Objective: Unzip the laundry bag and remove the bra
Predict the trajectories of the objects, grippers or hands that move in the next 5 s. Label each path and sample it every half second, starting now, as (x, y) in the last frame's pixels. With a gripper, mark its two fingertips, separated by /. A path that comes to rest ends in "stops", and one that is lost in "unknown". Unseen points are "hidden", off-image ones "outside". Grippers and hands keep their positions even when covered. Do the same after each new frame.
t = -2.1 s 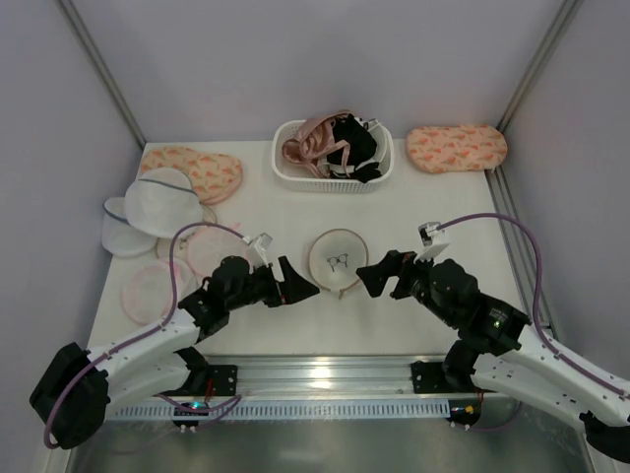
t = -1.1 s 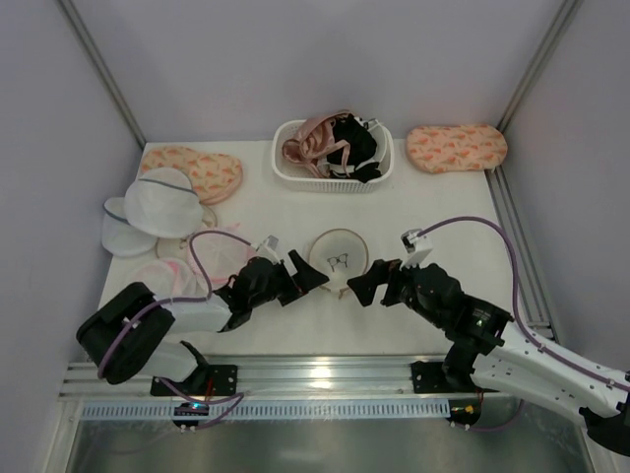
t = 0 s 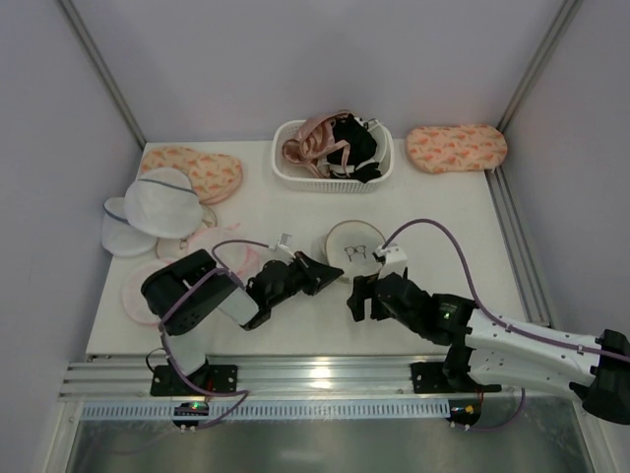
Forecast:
round cream mesh laundry bag: (352, 252) (354, 255) (354, 260) (356, 264) (362, 265) (359, 269) (352, 276) (351, 274) (348, 276) (352, 264) (354, 267)
robot's left gripper: (343, 271)/(343, 270) (346, 274)/(346, 274) (344, 277)/(344, 277) (337, 278)/(337, 278) (329, 260)/(347, 255) (321, 286)/(340, 277) (330, 295)/(340, 289) (334, 287)/(334, 286) (328, 285)/(328, 284) (334, 276)/(334, 276) (312, 276)/(335, 269)
robot's right gripper: (349, 300)/(378, 293) (356, 293)/(375, 290) (368, 288)/(368, 288) (386, 294)/(386, 294) (382, 296)/(382, 296) (349, 305)/(349, 304) (331, 303)/(331, 303) (338, 310)/(338, 310) (375, 310)/(375, 310) (385, 282)/(385, 282) (387, 290)/(388, 290)

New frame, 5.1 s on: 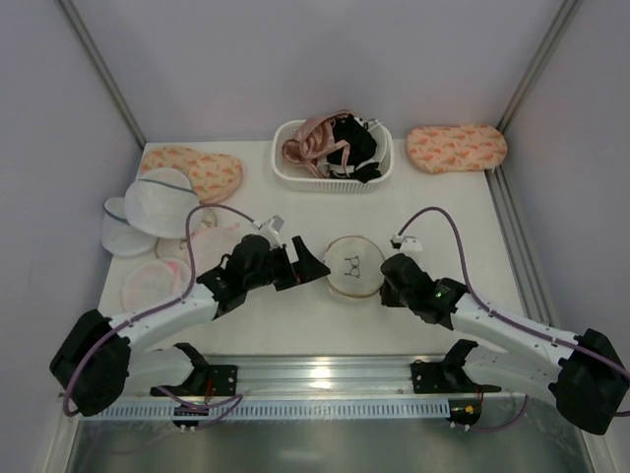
round cream mesh laundry bag: (354, 268) (340, 277) (340, 279) (340, 279) (340, 270) (346, 261) (346, 269) (336, 286) (335, 286) (334, 283) (334, 276)
robot's left gripper: (306, 278)/(329, 271) (306, 297)/(328, 286) (323, 288)/(324, 288) (320, 283)/(320, 283) (320, 280)/(320, 280) (318, 274)/(335, 266) (294, 281)/(315, 269) (301, 296)/(322, 283) (317, 287)/(317, 286) (316, 288)/(317, 288) (316, 282)/(316, 282)
robot's right gripper: (382, 292)/(383, 292) (334, 315)/(334, 315) (330, 314)/(330, 314) (340, 317)/(340, 317) (374, 295)/(374, 295) (381, 281)/(382, 281) (357, 299)/(358, 299) (318, 308)/(319, 308) (320, 310)/(320, 310) (339, 326)/(339, 326) (369, 293)/(369, 293)

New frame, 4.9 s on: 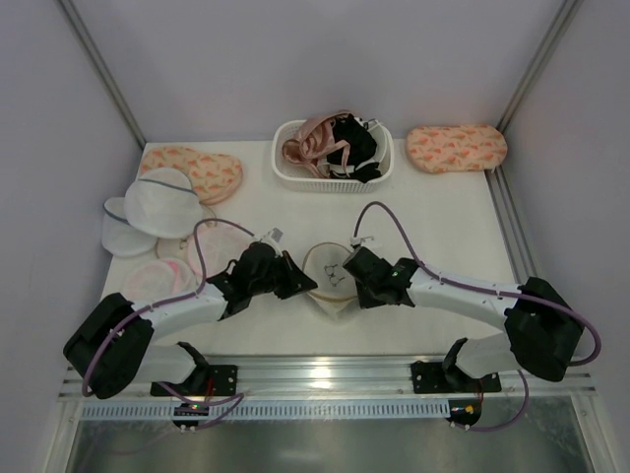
round cream mesh laundry bag: (332, 278) (350, 259) (348, 263) (340, 268) (340, 270) (341, 272) (346, 275) (346, 275) (348, 275) (357, 273) (362, 273)
robot's left gripper: (315, 284)/(315, 284) (319, 269)/(338, 262) (305, 280)/(326, 269) (317, 291)/(334, 282) (329, 286)/(329, 286) (324, 289)/(337, 281) (311, 281)/(332, 269) (295, 286)/(315, 280) (307, 292)/(322, 290) (329, 289)/(330, 289) (333, 283)/(333, 283)
robot's right gripper: (367, 299)/(367, 299) (385, 274)/(386, 274) (363, 289)/(363, 289) (333, 300)/(333, 300) (336, 301)/(336, 301) (352, 298)/(352, 298) (382, 293)/(406, 290) (383, 272)/(413, 271) (364, 272)/(393, 269) (360, 271)/(385, 268) (350, 273)/(373, 270)

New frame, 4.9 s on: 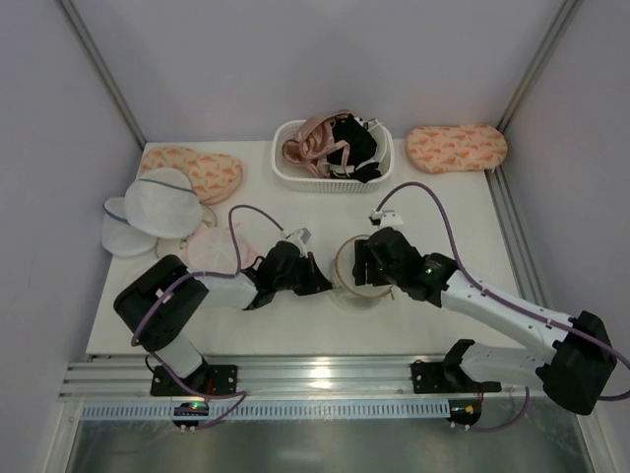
round cream mesh laundry bag: (361, 272) (362, 275) (354, 276) (356, 280) (363, 284) (365, 286) (365, 286) (365, 287) (363, 290) (362, 291) (360, 284)
black bra: hidden hidden hidden (351, 273) (345, 275) (342, 276) (342, 276) (340, 277) (334, 282) (330, 284) (328, 280)
robot's left gripper: (331, 286)/(331, 286) (335, 280)/(335, 280) (325, 280)/(325, 280) (318, 285)/(318, 285) (302, 295)/(320, 293) (283, 285)/(309, 279) (305, 273)/(333, 273) (323, 279)/(330, 281) (313, 288)/(313, 288) stops
robot's right gripper: (354, 272)/(377, 269) (338, 263)/(354, 260) (363, 255)/(381, 255) (394, 265)/(415, 266) (413, 257)/(440, 262) (376, 268)/(399, 268) (372, 268)/(395, 267) (373, 268)/(395, 268) (342, 280)/(352, 278) (327, 277)/(342, 274) (326, 274)/(339, 271)

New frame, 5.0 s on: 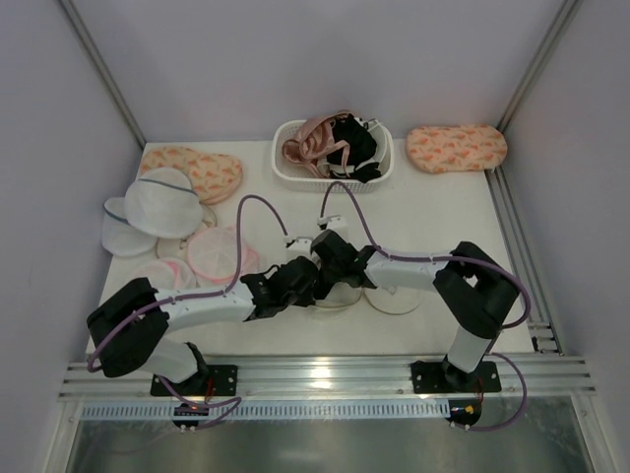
round cream mesh laundry bag: (359, 284) (358, 288) (362, 319) (358, 321) (355, 327) (352, 327) (343, 327) (338, 328) (340, 327) (342, 330) (350, 321)
black bra: (328, 280) (329, 285) (336, 293) (345, 269) (347, 247) (345, 153) (325, 121) (309, 137) (304, 139) stops
robot's left gripper: (313, 291)/(313, 291) (313, 292)/(313, 292) (313, 289)/(313, 289) (312, 291)/(312, 291) (312, 291)/(312, 291) (307, 291)/(307, 291) (298, 290)/(298, 290) (289, 291)/(289, 291) (291, 295)/(291, 295) (295, 306)/(295, 306) (311, 284)/(311, 284)
robot's right gripper: (328, 272)/(334, 271) (331, 282)/(331, 281) (334, 307)/(334, 307) (355, 269)/(355, 269) (368, 238)/(368, 238) (366, 134)/(367, 134) (333, 96)/(334, 97) (325, 135)/(351, 141) (369, 134)/(402, 141) (373, 280)/(406, 283) (377, 300)/(410, 304)

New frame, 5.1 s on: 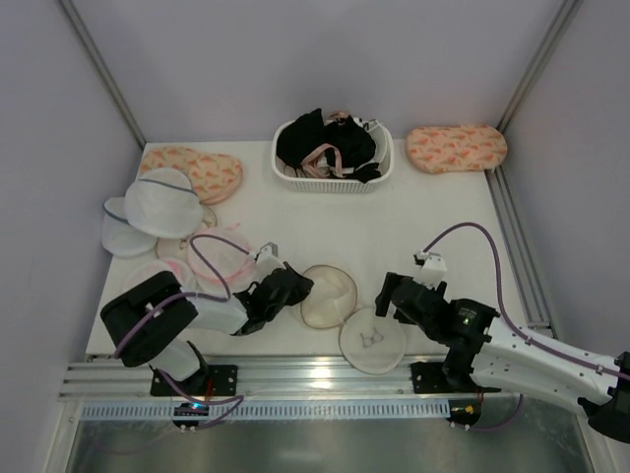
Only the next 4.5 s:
round cream mesh laundry bag: (351, 319) (350, 311) (349, 307) (348, 307) (344, 299) (329, 269) (317, 243) hidden (361, 220) (359, 226)
robot's left gripper: (311, 280)/(311, 280) (303, 274)/(323, 260) (285, 266)/(306, 253) (269, 275)/(291, 263) (264, 280)/(285, 268) (260, 285)/(281, 274) (239, 288)/(257, 277) (238, 290)/(257, 280) stops
robot's right gripper: (378, 300)/(411, 305) (380, 298)/(413, 303) (388, 313)/(422, 322) (396, 332)/(409, 337) (404, 317)/(404, 317) (353, 249)/(353, 249) (328, 232)/(328, 232) (369, 211)/(369, 211) (335, 251)/(354, 235) (323, 232)/(360, 218)

